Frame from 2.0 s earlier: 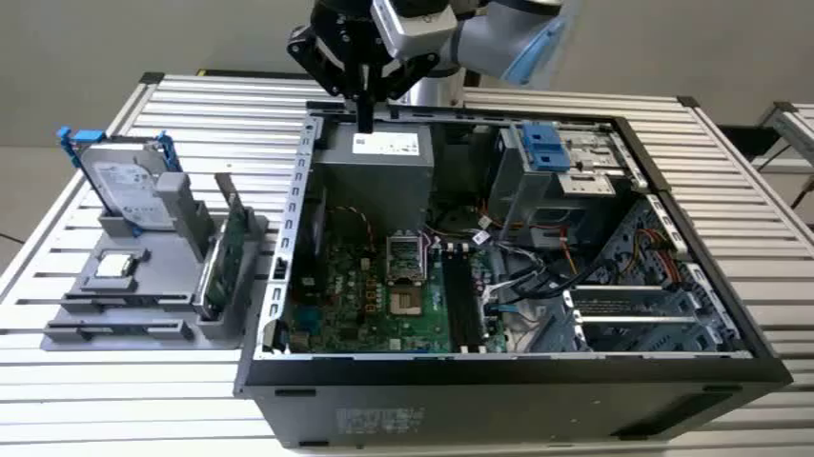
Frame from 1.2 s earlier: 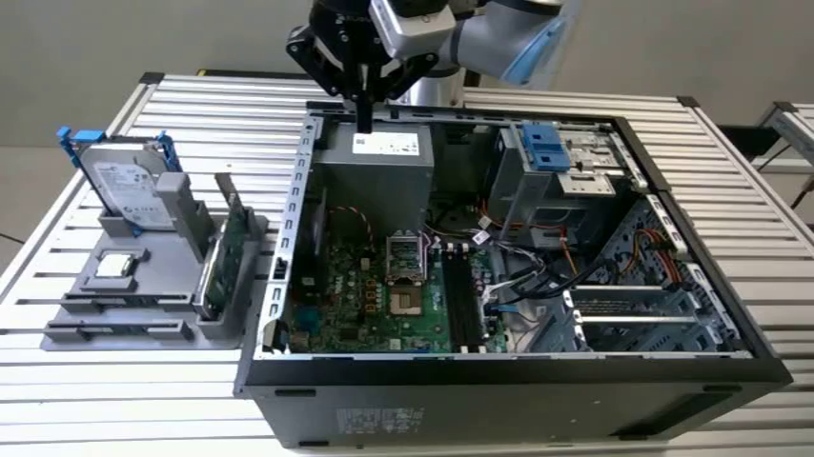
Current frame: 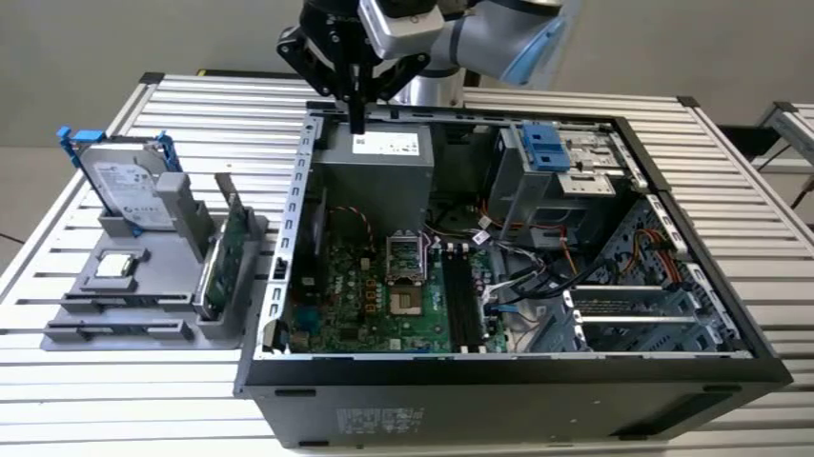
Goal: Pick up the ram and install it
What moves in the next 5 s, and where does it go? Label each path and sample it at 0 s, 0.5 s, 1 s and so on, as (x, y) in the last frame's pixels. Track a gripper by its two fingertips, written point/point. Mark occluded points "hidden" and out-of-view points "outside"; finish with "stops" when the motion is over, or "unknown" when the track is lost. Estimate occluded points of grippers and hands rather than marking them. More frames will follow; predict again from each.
gripper: (359, 128)/(359, 128) (357, 128)/(357, 128) (355, 129)/(355, 129) (352, 129)/(352, 129) (348, 129)/(348, 129) (345, 129)/(345, 129) (342, 129)/(342, 129) (339, 130)/(339, 130) (336, 130)/(336, 130) (332, 130)/(332, 130) (329, 131)/(329, 131)

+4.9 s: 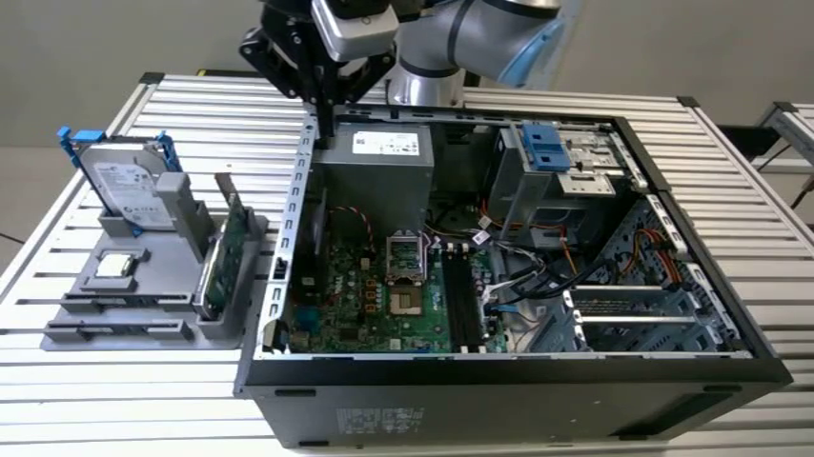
gripper: (329, 131)/(329, 131) (326, 131)/(326, 131) (322, 131)/(322, 131) (319, 132)/(319, 132) (315, 132)/(315, 132) (310, 132)/(310, 132) (304, 132)/(304, 132) (298, 132)/(298, 132) (293, 133)/(293, 133) (288, 133)/(288, 133) (282, 133)/(282, 133)

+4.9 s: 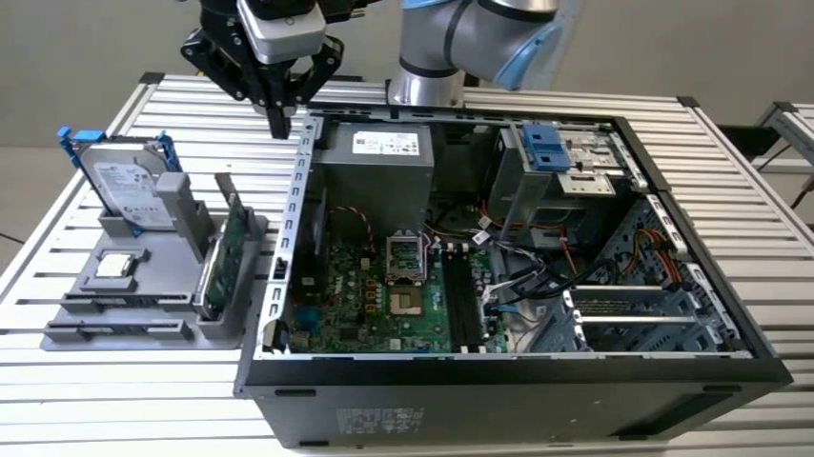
gripper: (284, 133)/(284, 133) (278, 133)/(278, 133) (272, 134)/(272, 134) (266, 134)/(266, 134) (260, 134)/(260, 134) (255, 135)/(255, 135) (250, 135)/(250, 135) (244, 135)/(244, 135) (239, 135)/(239, 135) (235, 135)/(235, 135) (232, 136)/(232, 136)

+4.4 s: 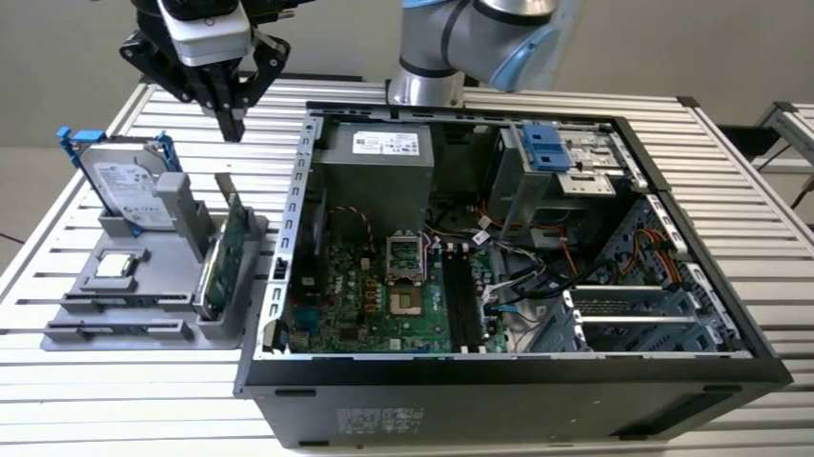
gripper: (236, 135)/(236, 135) (232, 136)/(232, 136) (228, 136)/(228, 136) (223, 137)/(223, 137) (219, 137)/(219, 137) (213, 138)/(213, 138) (207, 139)/(207, 139) (200, 139)/(200, 139) (191, 140)/(191, 140) (182, 141)/(182, 141) (172, 141)/(172, 141)

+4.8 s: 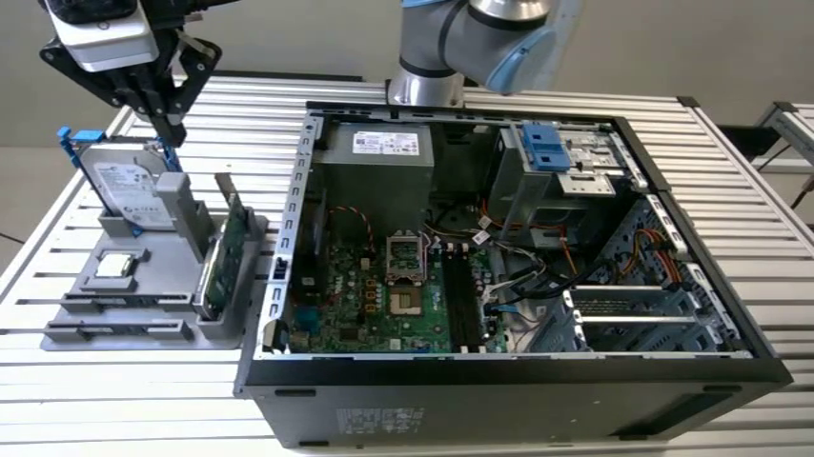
gripper: (177, 141)/(177, 141) (167, 141)/(167, 141) (157, 142)/(157, 142) (147, 143)/(147, 143) (137, 143)/(137, 143) (126, 144)/(126, 144) (115, 145)/(115, 145) (103, 145)/(103, 145) (91, 145)/(91, 145) (79, 145)/(79, 145) (71, 145)/(71, 145)

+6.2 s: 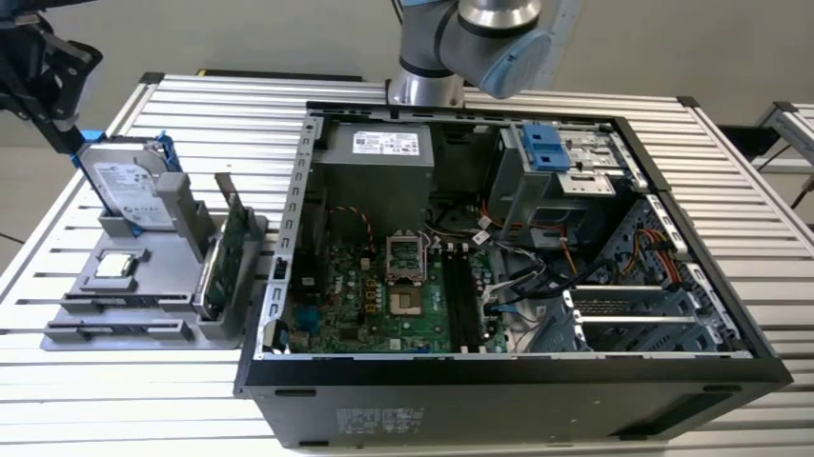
gripper: (73, 147)/(73, 147) (72, 150)/(72, 150) (70, 156)/(70, 156) (65, 163)/(65, 163) (60, 170)/(60, 170) (54, 179)/(54, 179) (48, 188)/(48, 188) (42, 196)/(42, 196) (36, 204)/(36, 204) (31, 210)/(31, 210) (31, 211)/(31, 211)

